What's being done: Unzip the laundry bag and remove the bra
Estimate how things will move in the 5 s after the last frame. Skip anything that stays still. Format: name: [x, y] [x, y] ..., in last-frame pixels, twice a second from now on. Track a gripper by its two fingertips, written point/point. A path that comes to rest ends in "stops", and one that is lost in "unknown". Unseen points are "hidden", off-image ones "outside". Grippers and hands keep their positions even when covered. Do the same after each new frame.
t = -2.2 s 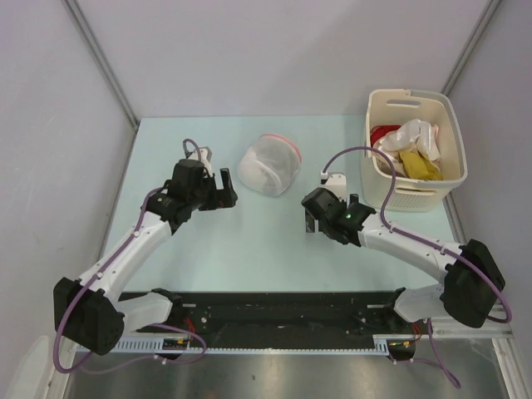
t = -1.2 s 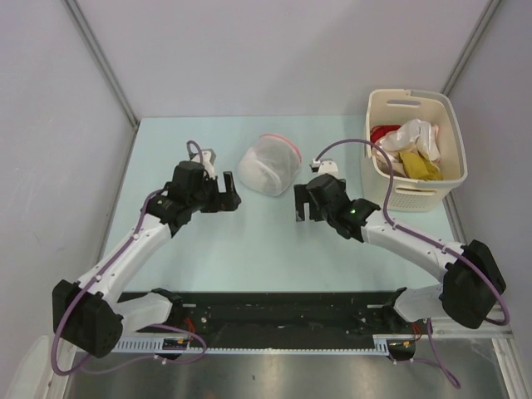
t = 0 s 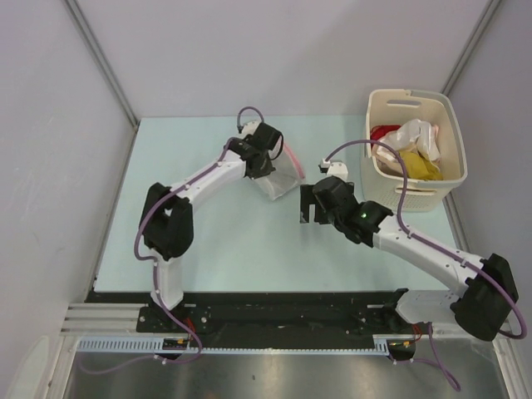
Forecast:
white mesh laundry bag with pink zipper: [277, 169] [275, 184] [286, 199] [282, 192] [289, 199] [306, 212] [306, 211] [307, 211] [291, 207] [266, 208] [244, 214]
robot's left gripper: [263, 173]/[263, 173] [250, 178]/[250, 178] [263, 186]/[263, 186] [260, 178]/[260, 178] [254, 187]/[264, 183] [242, 189]/[261, 189] [261, 232]/[272, 215] [285, 222]/[288, 207] [287, 207]/[287, 207] [258, 195]/[258, 195] [251, 203]/[251, 203]
robot's right gripper: [303, 209]/[333, 207] [307, 188]/[334, 189] [311, 189]/[332, 196] [306, 195]/[319, 202] [303, 196]/[303, 196] [310, 205]/[310, 205] [310, 200]/[310, 200] [310, 200]/[310, 200] [310, 199]/[316, 206] [313, 187]/[329, 193] [266, 220]/[276, 221]

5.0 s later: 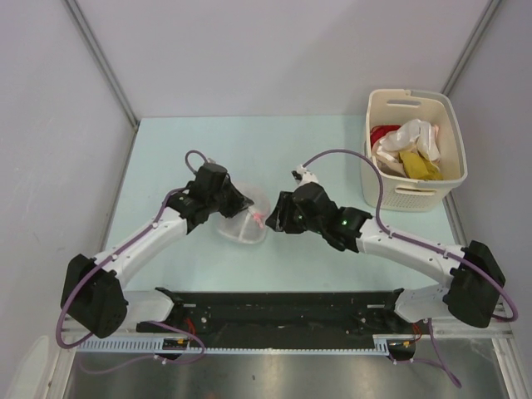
white mesh laundry bag with pink zipper: [244, 214] [244, 214] [243, 213] [243, 213] [244, 211] [245, 209] [256, 203] [270, 197] [269, 203] [266, 209] [266, 209]
robot's left gripper: [251, 203]/[251, 203] [252, 204]/[252, 204] [253, 204]/[253, 204] [252, 203]/[252, 203] [252, 204]/[252, 204] [254, 199]/[254, 199] [259, 195]/[259, 195] [274, 191]/[278, 189] [248, 193]/[267, 186] [248, 220]/[262, 202] [247, 223]/[261, 203]
robot's right gripper: [267, 221]/[277, 222] [252, 217]/[260, 217] [247, 220]/[254, 220] [248, 218]/[255, 218] [255, 218]/[255, 218] [272, 217]/[272, 217] [277, 218]/[277, 218] [289, 215]/[289, 215] [288, 218]/[288, 218] stops

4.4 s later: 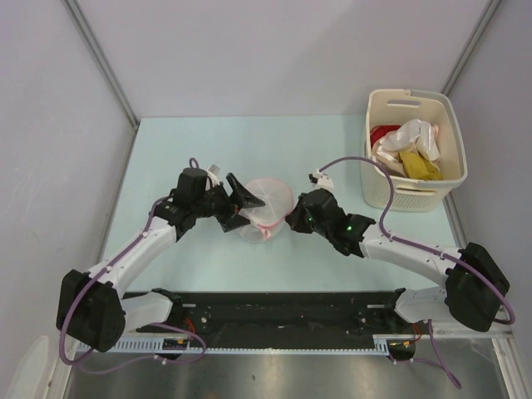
white mesh laundry bag with pink zipper: [266, 209] [266, 209] [267, 209] [267, 207] [269, 201] [272, 194] [275, 197] [272, 196] [271, 196] [271, 196] [266, 204]
robot's left gripper: [250, 220]/[263, 203] [246, 221]/[259, 201] [260, 231]/[277, 209] [261, 220]/[274, 206] [265, 202]/[265, 202] [265, 182]/[281, 173] [241, 176]/[262, 167] [255, 213]/[274, 199] [249, 211]/[266, 193] [264, 221]/[278, 203] [273, 203]/[273, 203]
robot's right gripper: [287, 218]/[287, 218] [285, 218]/[285, 218] [284, 219]/[284, 219] [284, 220]/[284, 220] [299, 208]/[299, 208] [287, 216]/[287, 216] [282, 213]/[282, 213] [283, 212]/[283, 212] [282, 212]/[282, 212] [282, 213]/[282, 213] [284, 216]/[284, 216]

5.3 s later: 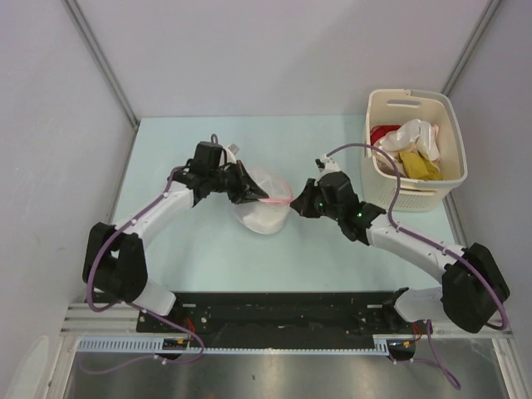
white mesh laundry bag with pink zipper: [263, 201] [258, 195] [254, 204] [256, 203] [257, 203] [257, 202] [257, 203] [256, 206] [254, 207] [247, 217] [247, 214]
navy blue bra: hidden hidden [254, 200] [255, 205] [257, 208] [258, 209] [258, 209] hidden hidden [246, 210] [246, 206]
robot's left gripper: [267, 196]/[267, 196] [268, 195]/[268, 195] [254, 182]/[271, 175] [229, 201]/[251, 192] [244, 214]/[262, 200] [259, 210]/[259, 210] [254, 203]/[254, 203] [254, 201]/[254, 201] [255, 199]/[255, 199] [239, 199]/[259, 191] [240, 192]/[246, 190]
robot's right gripper: [293, 204]/[293, 204] [287, 204]/[287, 204] [283, 212]/[283, 212] [280, 220]/[280, 220] [280, 219]/[280, 219] [279, 221]/[279, 221] [290, 202]/[290, 202] [300, 196]/[314, 197] [273, 206]/[292, 198] [265, 208]/[286, 199] [265, 209]/[286, 201]

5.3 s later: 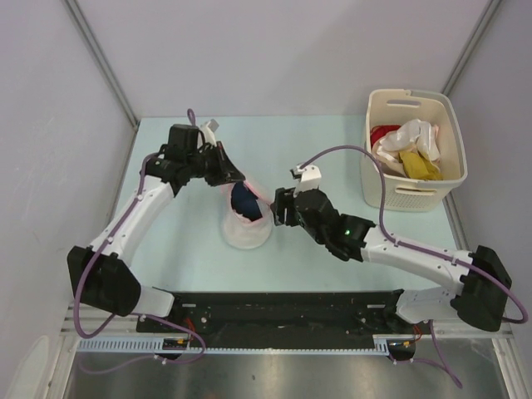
white mesh laundry bag with pink zipper: [248, 213] [245, 198] [245, 194] [241, 195] [244, 197] [278, 179] [304, 168] [295, 190] [289, 202] stops
navy blue bra: [246, 204] [244, 192] [243, 188] [240, 189] [241, 191] [274, 177] [299, 168] [290, 192] [286, 204] [284, 208] [281, 216]
robot's left gripper: [244, 177]/[244, 177] [241, 160]/[241, 160] [241, 162]/[241, 162] [241, 163]/[241, 163] [242, 167]/[242, 167] [256, 163]/[256, 163] [279, 165]/[279, 165] [243, 154]/[257, 153] [255, 163]/[272, 181] [277, 167]/[284, 177] [273, 180]/[273, 180]
robot's right gripper: [272, 205]/[292, 201] [249, 203]/[267, 202] [232, 204]/[251, 201] [243, 197]/[265, 196] [246, 193]/[246, 193] [268, 194]/[268, 194] [305, 173]/[305, 173] [288, 198]/[288, 198] [288, 209]/[288, 209] [287, 212]/[287, 212] [288, 200]/[306, 192]

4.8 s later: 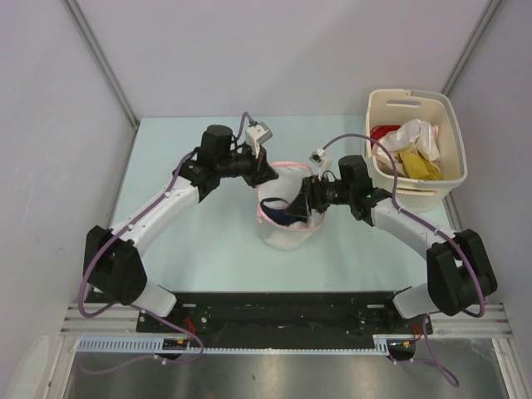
navy blue bra: [283, 214] [280, 217] [279, 218] [278, 218] [292, 199] [318, 172] [360, 141] [401, 110] [412, 118] [401, 129] [407, 127]
robot's left gripper: [279, 175]/[279, 175] [270, 179]/[270, 179] [270, 179]/[270, 179] [270, 181]/[270, 181] [261, 177]/[261, 177] [263, 180]/[263, 180] [264, 185]/[264, 185] [267, 179]/[267, 179] stops
robot's right gripper: [285, 211]/[297, 206] [284, 205]/[302, 195] [278, 222]/[298, 210] [276, 219]/[276, 219] [303, 198]/[303, 198] [323, 152]/[323, 152] [372, 87]/[372, 87] [450, 38]/[450, 38] [442, 61]/[444, 62] [424, 73]/[442, 94] [328, 130]/[353, 133]

